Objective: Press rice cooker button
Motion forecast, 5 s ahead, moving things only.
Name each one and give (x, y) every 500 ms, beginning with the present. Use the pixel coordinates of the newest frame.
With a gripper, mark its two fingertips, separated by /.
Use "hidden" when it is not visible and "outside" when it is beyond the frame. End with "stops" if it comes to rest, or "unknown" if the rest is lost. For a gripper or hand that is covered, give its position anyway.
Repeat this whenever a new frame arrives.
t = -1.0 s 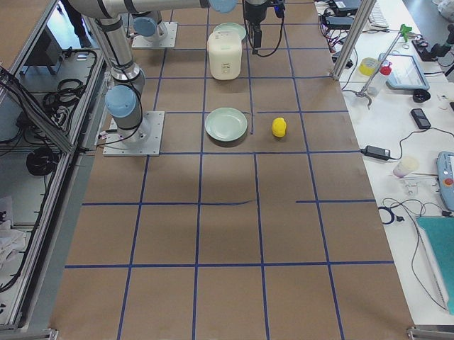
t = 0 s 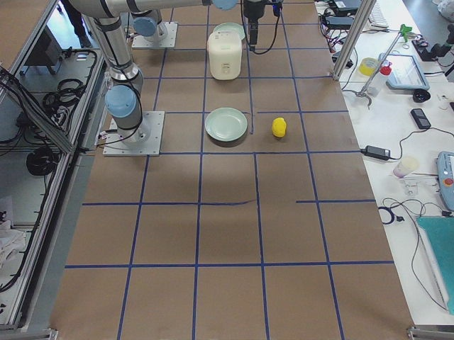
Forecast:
cream rice cooker: (225, 55) (225, 55) (225, 55) (225, 55) (225, 55) (225, 55) (225, 55) (225, 51) (225, 47) stops
black robot gripper: (253, 51)/(253, 50) (245, 48)/(245, 46) (239, 46)/(239, 44) (235, 46)/(235, 45) (231, 47)/(231, 46) (228, 48)/(228, 46) (225, 48)/(225, 47) (233, 45)/(233, 44) (243, 41)/(243, 40) (252, 41)/(252, 39) (259, 46)/(259, 45)

